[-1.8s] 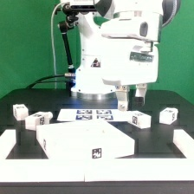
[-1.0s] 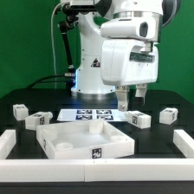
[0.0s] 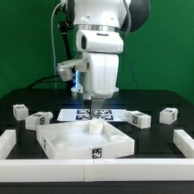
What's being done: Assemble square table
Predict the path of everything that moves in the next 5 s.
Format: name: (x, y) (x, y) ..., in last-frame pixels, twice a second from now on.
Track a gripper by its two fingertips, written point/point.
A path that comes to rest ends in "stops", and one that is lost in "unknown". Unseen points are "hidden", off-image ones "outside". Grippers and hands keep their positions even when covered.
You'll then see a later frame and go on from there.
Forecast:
white square tabletop: (83, 140) (83, 140) (83, 140) (81, 143) (81, 144) (118, 146) (138, 147) (146, 147) stops
gripper: (93, 116)/(87, 108) (65, 127)/(60, 117) (67, 137)/(63, 127) (65, 133)/(65, 131) (65, 132)/(65, 131) (97, 134)/(97, 133) (132, 135)/(132, 134) (133, 138)/(131, 132) (134, 141)/(130, 129) (134, 141)/(130, 129) (142, 120)/(146, 112)

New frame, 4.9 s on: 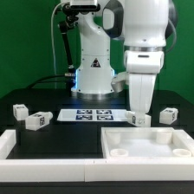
white table leg: (169, 116) (169, 116) (169, 116) (169, 116) (169, 116) (169, 116) (169, 116) (169, 116) (169, 116) (168, 116) (167, 111)
gripper: (140, 124)/(141, 115) (143, 117)/(153, 110) (151, 108)/(176, 106) (153, 107)/(181, 108) (155, 107)/(180, 108) (154, 106)/(179, 108) (153, 109)/(176, 112) (157, 112)/(179, 115) (159, 114)/(182, 118) (165, 115)/(175, 117) (163, 109)/(173, 110)

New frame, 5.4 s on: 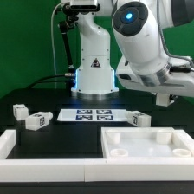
white table leg: (165, 99) (166, 86) (167, 73) (171, 70) (174, 78) (174, 89) (174, 97) (180, 100) (181, 108) (182, 122) (183, 129)
gripper: (161, 98)/(172, 99) (150, 83)/(163, 83) (155, 85)/(168, 84) (166, 68)/(181, 66) (151, 75)/(167, 73) (154, 84)/(170, 82) (165, 92)/(181, 89) (174, 94)/(189, 92) (173, 104)/(188, 102) (175, 117)/(190, 115) (177, 123)/(192, 121)

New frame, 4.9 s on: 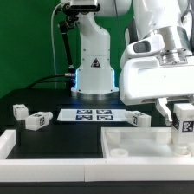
white table leg: (183, 128) (184, 134) (183, 134) (183, 134) (183, 134) (183, 134) (183, 134) (186, 135) (184, 135) (181, 135) (180, 135)
gripper: (176, 122)/(191, 120) (177, 130)/(192, 129) (167, 132)/outside (166, 133)/outside (164, 126)/outside (171, 129)/outside (177, 123)/outside (185, 122)/outside (182, 122)/outside (176, 122)/(190, 124) (166, 126)/outside

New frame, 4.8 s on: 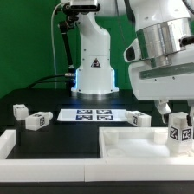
white table leg: (180, 135) (180, 135) (180, 135) (181, 135) (182, 136) (182, 136) (183, 136) (184, 136) (184, 136) (185, 136) (183, 137)
gripper: (175, 123)/(189, 124) (162, 129)/outside (166, 122)/outside (174, 122)/(192, 120) (172, 122)/(189, 121) (173, 120)/(185, 122) (178, 119)/(182, 123) (174, 114)/outside (168, 120)/outside (174, 130)/outside (178, 130)/outside

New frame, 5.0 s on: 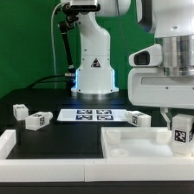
gripper: (178, 130)/outside (182, 128)/(191, 132) (185, 125)/(192, 134) (175, 123)/outside (166, 127)/outside (176, 128)/(192, 130) (180, 126)/(192, 130) (184, 128)/(188, 133) (181, 126)/outside (170, 127)/outside (167, 130)/outside

